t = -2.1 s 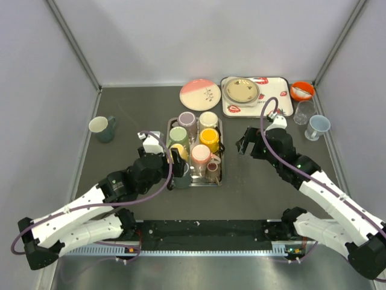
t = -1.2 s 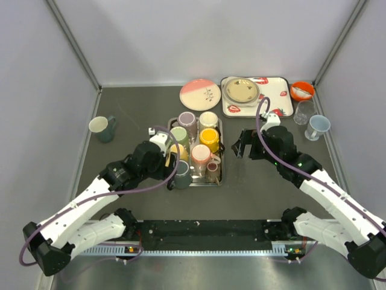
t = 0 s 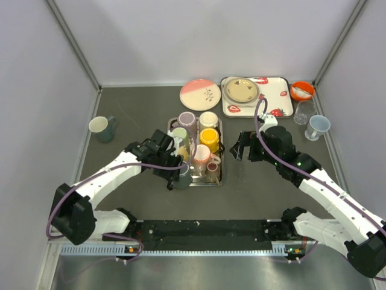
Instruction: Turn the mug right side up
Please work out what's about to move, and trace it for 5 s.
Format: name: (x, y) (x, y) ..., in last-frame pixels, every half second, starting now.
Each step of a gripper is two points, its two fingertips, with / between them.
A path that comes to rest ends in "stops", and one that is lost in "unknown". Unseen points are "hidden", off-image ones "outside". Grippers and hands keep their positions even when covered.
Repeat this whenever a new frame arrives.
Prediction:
dark grey mug with lettering: (182, 176) (184, 175) (185, 175) (184, 176) (184, 177) (188, 162) (198, 136) (206, 123) (211, 121) (213, 121) (215, 119)
robot's left gripper: (169, 177)/(178, 181) (174, 180)/(179, 182) (173, 181)/(179, 183) (178, 182)/(178, 183) (174, 185)/(176, 186) (178, 176)/(180, 177) (195, 147)/(196, 147) (205, 136)/(205, 137) (210, 139)/(210, 139) stops
robot's right gripper: (231, 150)/(249, 148) (231, 150)/(249, 149) (231, 153)/(249, 152) (231, 154)/(249, 153) (231, 154)/(249, 154) (232, 153)/(249, 152) (227, 151)/(239, 149) (218, 149)/(219, 147) (215, 144)/(215, 143) (214, 138)/(213, 138) (215, 137)/(215, 137)

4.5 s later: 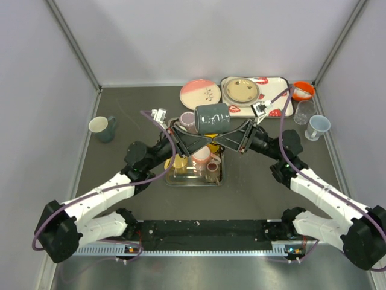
dark grey mug with lettering: (212, 120) (215, 119) (222, 118) (245, 117) (247, 124) (246, 123) (246, 123) hidden (246, 123) stops
robot's left gripper: (212, 138)/(212, 139) (211, 140)/(212, 141) (199, 141)/(200, 143) (170, 148)/(177, 145) (159, 152)/(167, 150) (159, 154)/(168, 151) (159, 156)/(170, 153) (157, 159)/(170, 156) (157, 162)/(168, 159) (156, 164)/(167, 162) (154, 167)/(165, 164)
robot's right gripper: (214, 138)/(214, 137) (215, 138)/(215, 138) (227, 130)/(228, 130) (250, 127)/(251, 127) (247, 133)/(248, 133) (247, 134)/(248, 135) (241, 130)/(252, 131) (223, 155)/(234, 151) (222, 182)/(232, 176) (215, 180)/(222, 175) (215, 177)/(219, 175)

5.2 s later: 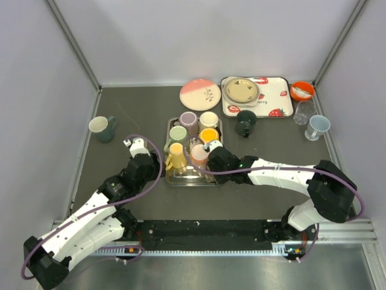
small brown mug: (211, 172) (213, 163) (217, 148) (218, 132) (215, 131) (215, 131) (216, 130) (214, 131) (195, 129) hidden hidden
robot's left gripper: (154, 167)/(165, 165) (154, 168)/(164, 166) (159, 162)/(169, 159) (192, 148)/(197, 150) (207, 147)/(209, 150) (213, 145)/(214, 147) (213, 143)/(214, 143) (212, 145)/(212, 145) (194, 141)/(194, 141) (149, 127)/(149, 127) (132, 153)/(132, 153)
robot's right gripper: (215, 177)/(219, 175) (218, 177)/(218, 177) (226, 154)/(226, 154) (216, 141)/(216, 141) (215, 141)/(215, 141) (215, 141)/(215, 141) (214, 141)/(214, 141) (214, 143)/(214, 143) (212, 153)/(214, 152) (221, 152)/(227, 150) (225, 160)/(231, 159)

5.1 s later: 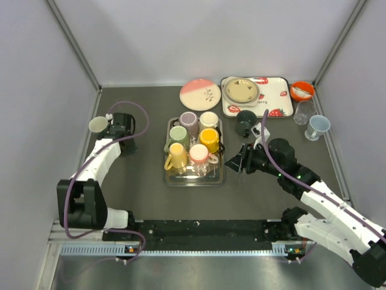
robot's left gripper: (129, 153)/(129, 153) (130, 124)/(130, 123) (123, 123)/(124, 123) (120, 125)/(128, 121) (147, 114)/(162, 112) (156, 154)/(175, 158) (161, 164)/(175, 169) (166, 159)/(177, 163) (172, 162)/(176, 164) (173, 164)/(174, 164) (170, 166)/(172, 167)

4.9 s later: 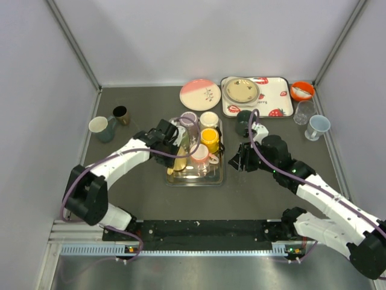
pale yellow mug: (178, 159) (179, 151) (192, 131) (199, 123) (204, 125) (208, 127) (208, 124) (208, 124) (251, 109) (274, 125) (271, 123)
robot's left gripper: (171, 166)/(172, 167) (171, 161)/(173, 161) (190, 145)/(192, 145) (199, 138)/(199, 138) (203, 137)/(203, 138) (207, 143)/(208, 143) (208, 140)/(208, 140) (208, 141)/(209, 142) (181, 135)/(191, 137) (160, 142)/(177, 138) (153, 148)/(171, 143)
robot's right gripper: (229, 162)/(237, 160) (228, 162)/(236, 160) (228, 158)/(235, 156) (220, 159)/(226, 157) (217, 153)/(220, 151) (211, 146)/(212, 145) (209, 143)/(208, 143) (210, 143)/(210, 143) (245, 125)/(246, 125) (272, 140)/(274, 141) (267, 137)/(268, 137)

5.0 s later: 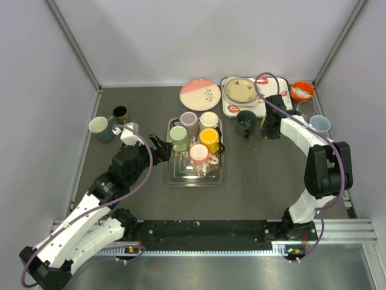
pink and cream mug: (200, 157) (200, 157) (200, 157) (200, 157) (200, 157) (199, 157) (196, 159) (195, 158) (196, 157) (198, 156) (199, 148)
robot's left gripper: (153, 148)/(171, 144) (154, 149)/(173, 145) (154, 150)/(173, 146) (161, 159)/(180, 157) (157, 158)/(176, 156) (155, 160)/(174, 159) (155, 161)/(174, 159) (155, 161)/(174, 159) (155, 162)/(174, 160) (155, 161)/(174, 159) (151, 154)/(170, 151)
robot's right gripper: (266, 136)/(267, 136) (262, 134)/(264, 135) (260, 126)/(270, 129) (230, 154)/(239, 152) (206, 156)/(212, 150) (207, 161)/(212, 154) (203, 165)/(209, 158) (202, 164)/(207, 159) (204, 164)/(206, 162) (207, 163)/(208, 162) (209, 157)/(210, 156)

